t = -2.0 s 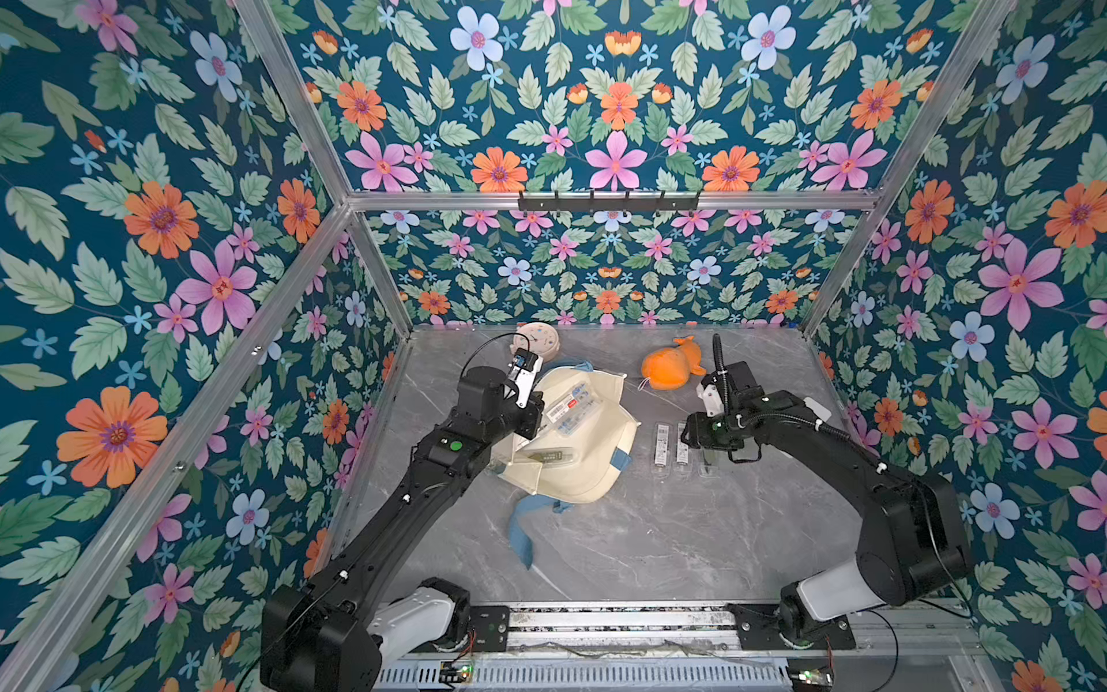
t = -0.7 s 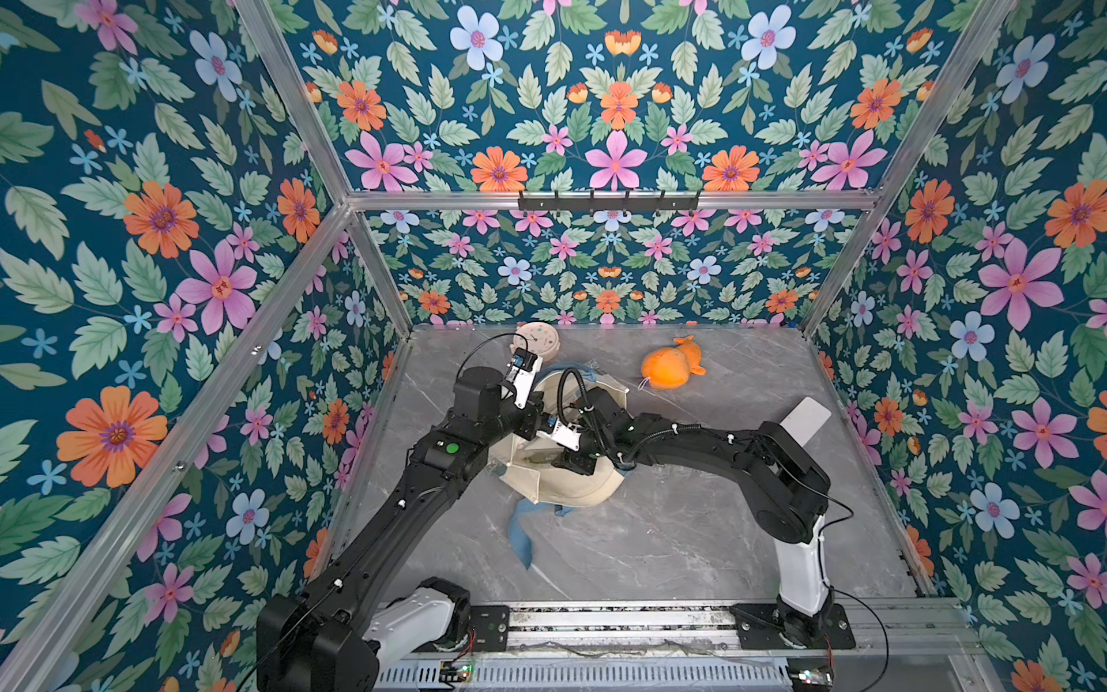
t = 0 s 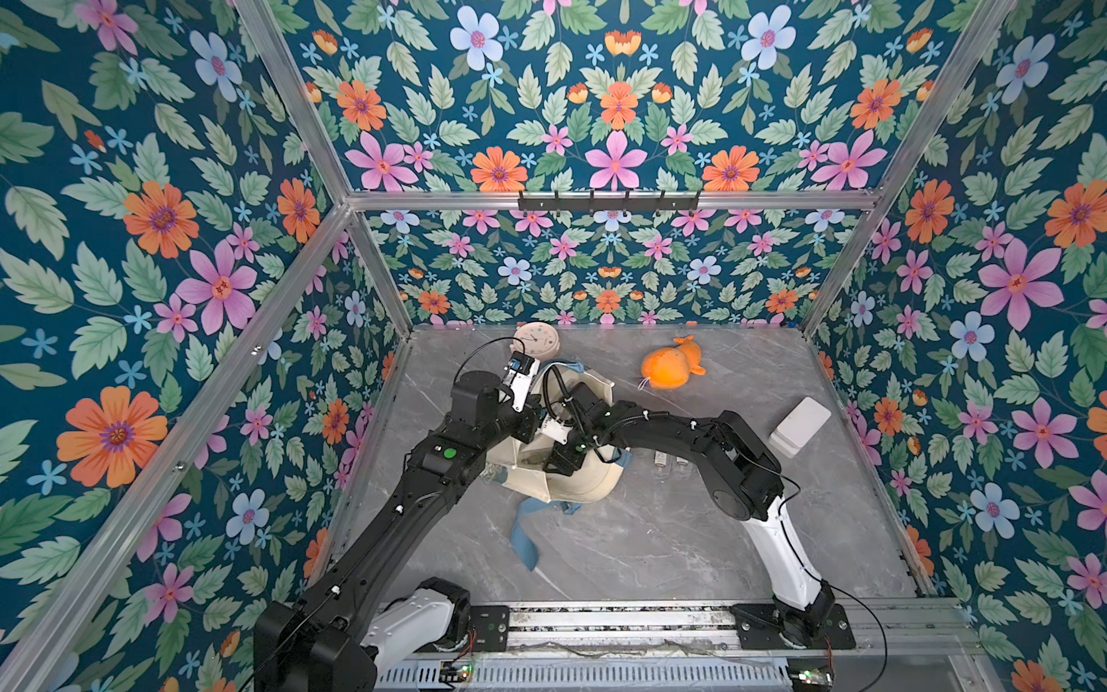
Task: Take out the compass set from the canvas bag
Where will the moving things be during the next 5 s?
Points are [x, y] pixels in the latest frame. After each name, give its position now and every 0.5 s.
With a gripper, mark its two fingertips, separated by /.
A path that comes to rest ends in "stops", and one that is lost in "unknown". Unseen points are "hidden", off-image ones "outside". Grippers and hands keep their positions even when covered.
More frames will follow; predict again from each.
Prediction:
clear case with olive compass: [543, 455] hidden hidden [569, 432] [642, 419] [705, 419] [726, 439] [725, 445] stops
robot's right gripper: [547, 469]/[558, 446] [555, 469]/[563, 456] [561, 465]/[571, 452] [573, 458]/[585, 446] [611, 471]/[624, 457] [710, 432]/[728, 433] [716, 448]/[733, 452] [719, 454]/[736, 458] [716, 454]/[738, 459] [715, 449]/[737, 454] [724, 440]/[744, 449]

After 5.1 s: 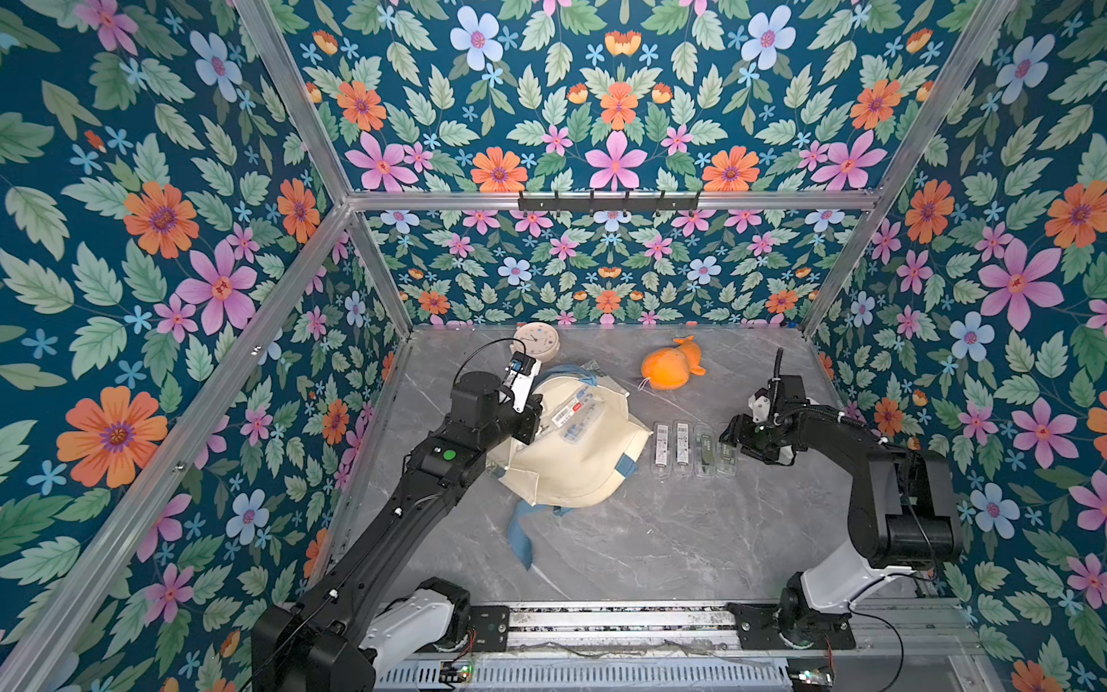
robot's left gripper: [538, 395]/[540, 396] [538, 396]/[540, 397] [538, 396]/[540, 397] [538, 394]/[540, 395] [533, 395]/[535, 396] [532, 397]/[534, 398] [519, 398]/[530, 403] [487, 409]/[520, 421] [494, 399]/[497, 400] [497, 366]/[500, 367] [512, 385]/[515, 386]
robot's right gripper: [721, 440]/[740, 450] [716, 441]/[734, 451] [719, 429]/[737, 438] [638, 425]/[657, 420] [611, 421]/[629, 412] [598, 423]/[618, 402] [603, 394]/[604, 393] [604, 395]/[605, 394] [598, 389]/[598, 389] [591, 370]/[592, 370] [604, 386]/[618, 381]

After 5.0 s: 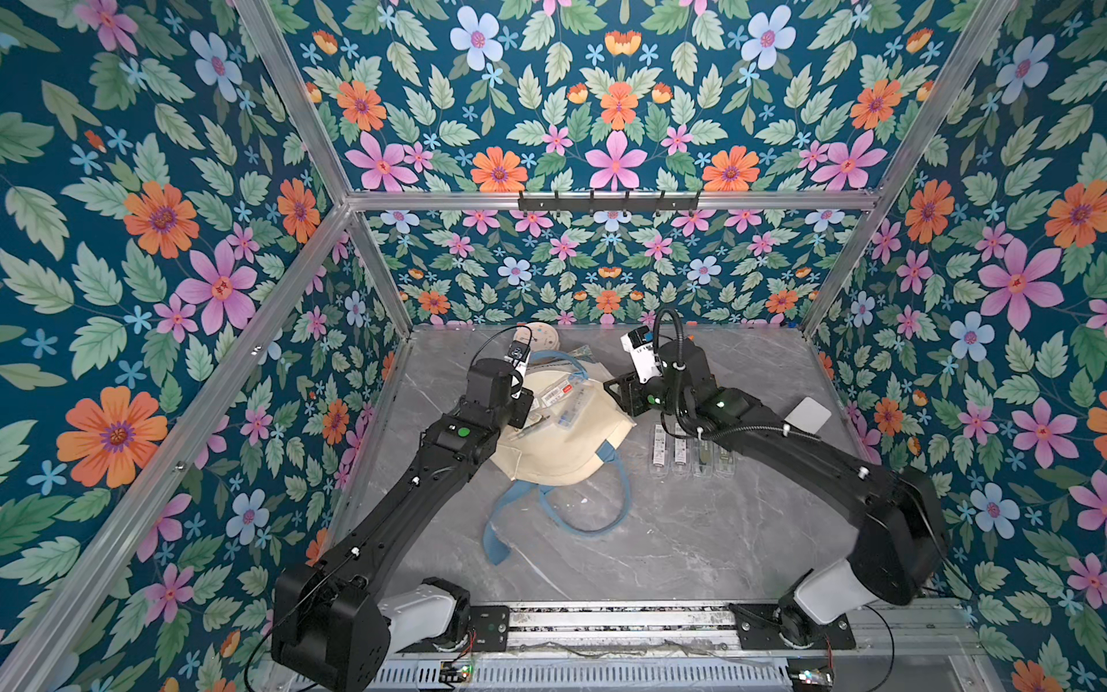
clear case with blue compass: [573, 407] hidden hidden hidden hidden [572, 439] [571, 437] [570, 437] [570, 447] [653, 486] [721, 517]
robot's right gripper: [604, 386]/[618, 381] [543, 444]/[555, 439] [554, 418]/[571, 417] [560, 411]/[583, 409] [575, 429]/[604, 428] [570, 424]/[588, 426] [564, 426]/[580, 426] [561, 420]/[576, 416] [543, 422]/[557, 416] [631, 479]/[648, 475] [721, 513]/[741, 518]

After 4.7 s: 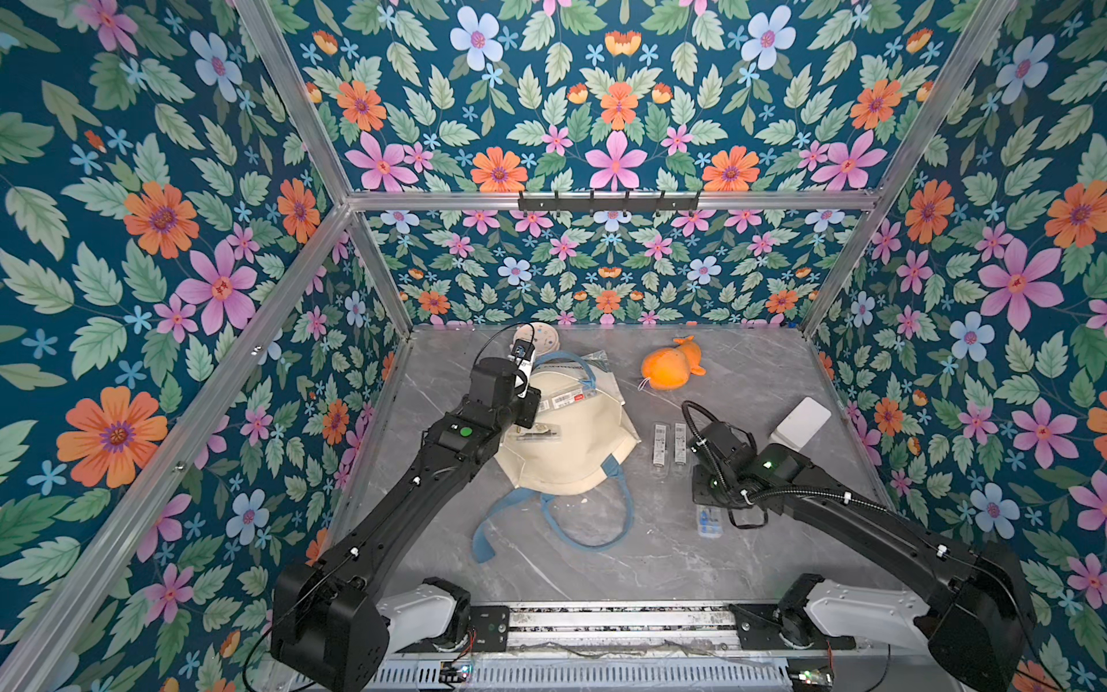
clear case with blue compass: [707, 509] [730, 522] stops
robot's right gripper: [694, 491]/[713, 493] [722, 513]/[742, 518] [718, 515]/[743, 520] [715, 513]/[737, 518] [719, 508]/[739, 512] [715, 506]/[742, 510] [660, 476]/[686, 468] [554, 470]/[565, 446] [542, 453]/[551, 427] [528, 449]/[540, 417] [521, 448]/[536, 422]

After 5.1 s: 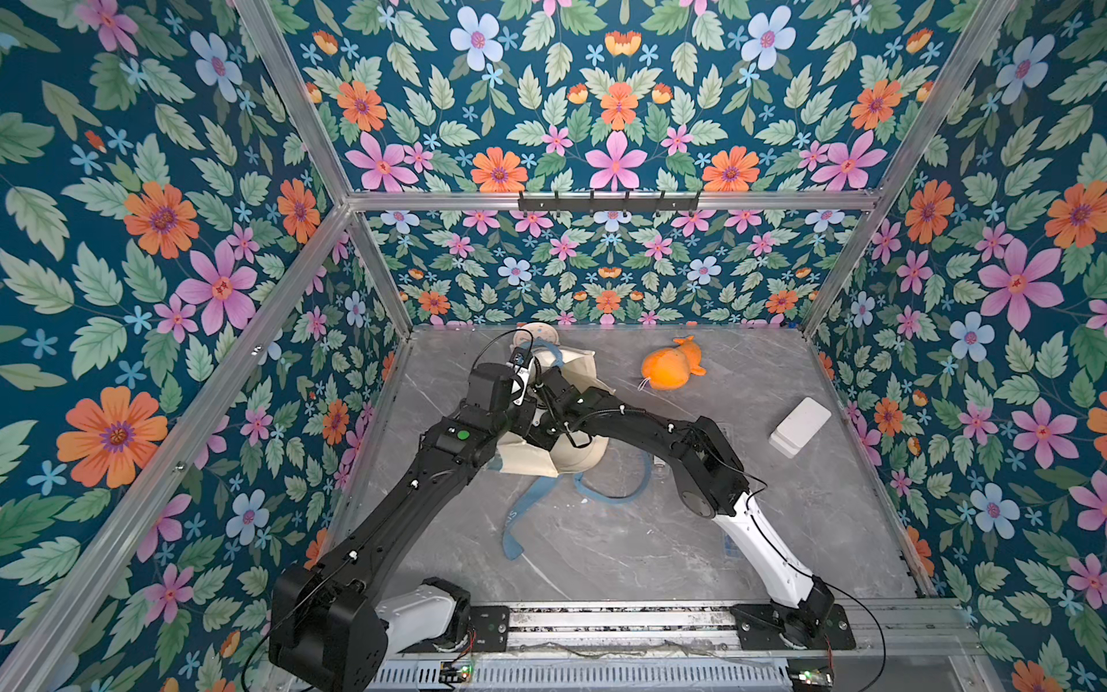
cream canvas bag with blue straps: [550, 417] [543, 436] [538, 441] [537, 438] [535, 434] [536, 434] [541, 439] [549, 440] [561, 436] stops
clear case with silver compass: hidden hidden hidden hidden hidden hidden hidden [554, 437] [568, 444] [580, 450] [598, 458]
robot's left gripper: [523, 395]/[526, 396] [528, 401]/[531, 403] [522, 406]/[525, 407] [518, 406]/[521, 407] [515, 417]/[518, 418] [516, 417]/[519, 419] [522, 415]/[524, 416] [529, 414]/[532, 416] [539, 404]/[541, 405] [529, 394]/[532, 395] [529, 393]/[532, 394]
robot's right gripper: [521, 448]/[537, 425] [534, 462]/[547, 456] [526, 468]/[546, 455] [528, 464]/[546, 450] [535, 469]/[553, 449] [541, 465]/[552, 452] [549, 466]/[560, 453] [565, 475]/[577, 463] [580, 484]/[592, 473] [585, 479]/[598, 468] [631, 499]/[647, 490]

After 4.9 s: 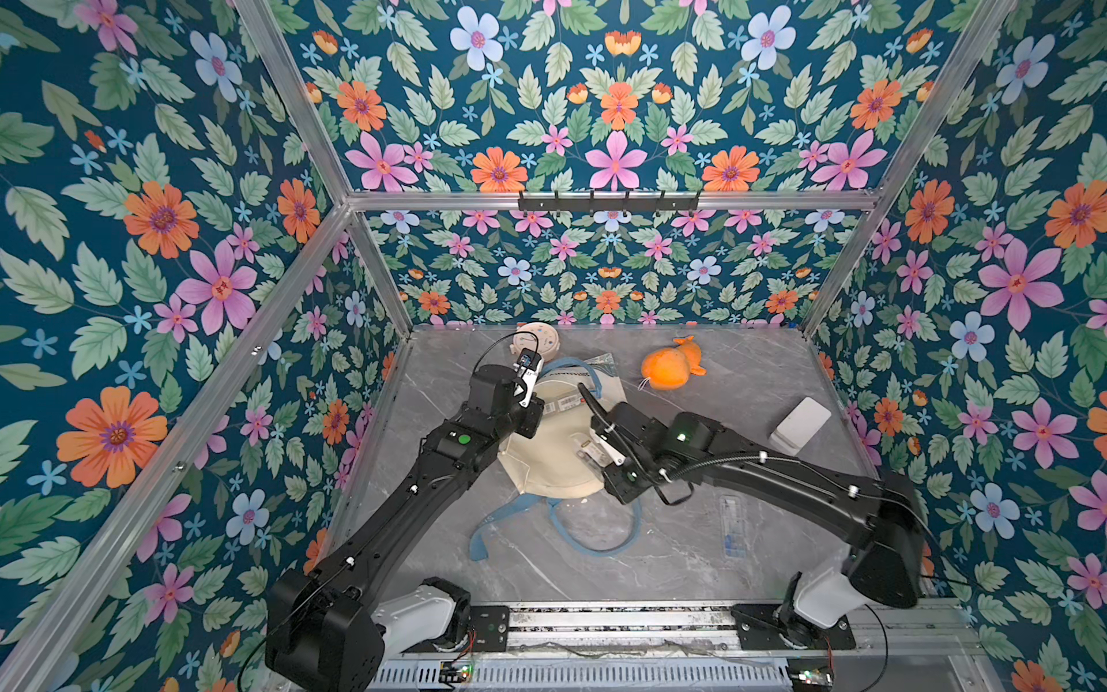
clear case with silver compass: [598, 458] hidden hidden hidden hidden [709, 533] stops
robot's left gripper: [529, 394]/[532, 395] [530, 393]/[533, 394] [530, 394]/[533, 395] [531, 394]/[534, 395] [531, 394]/[534, 395] [532, 393]/[535, 394] [536, 394]/[539, 395] [523, 398]/[542, 407] [498, 424]/[521, 432] [514, 407]/[515, 407] [521, 404]/[522, 404]
robot's right gripper: [610, 488]/[624, 477] [703, 545]/[723, 546] [699, 564]/[720, 569] [697, 565]/[721, 571] [700, 556]/[721, 561] [643, 467]/[669, 459] [592, 420]/[611, 395] [598, 388]/[603, 384] [598, 391]/[602, 387] [603, 405]/[616, 390] [559, 460]/[560, 438]

